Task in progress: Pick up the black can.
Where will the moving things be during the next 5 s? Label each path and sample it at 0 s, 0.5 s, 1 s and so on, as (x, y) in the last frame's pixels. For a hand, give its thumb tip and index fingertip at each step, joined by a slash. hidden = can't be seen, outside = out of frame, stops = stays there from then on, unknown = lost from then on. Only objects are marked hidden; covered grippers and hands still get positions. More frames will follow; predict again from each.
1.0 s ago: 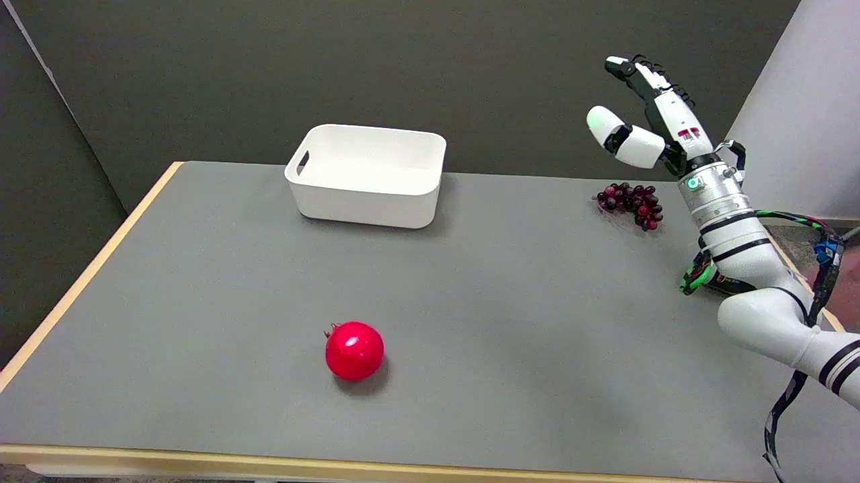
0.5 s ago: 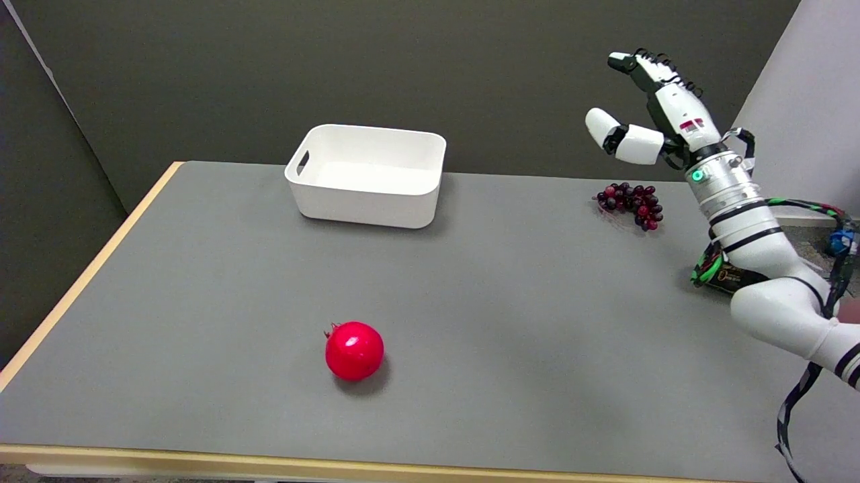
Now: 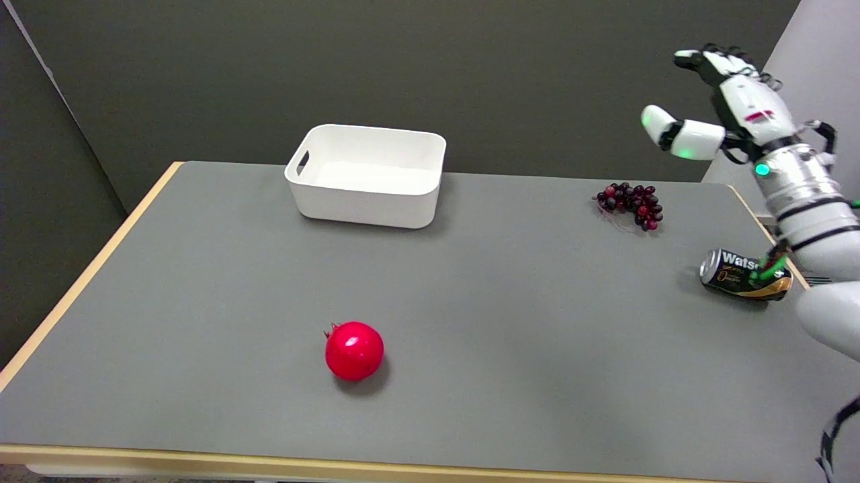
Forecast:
black Watsons can: (746, 275) (746, 275) (746, 275) (746, 275) (746, 275) (746, 275) (746, 275) (746, 275) (746, 275) (735, 280) (724, 263)
white five-fingered robot hand: (648, 110)/(676, 56) (682, 164)/(713, 116) (701, 205)/(735, 161) (717, 234)/(756, 191) (734, 256)/(778, 215) (731, 266)/(772, 231) (730, 275)/(770, 237) (721, 281)/(755, 242) (714, 286)/(742, 248) (707, 291)/(738, 256) (691, 276)/(727, 244)

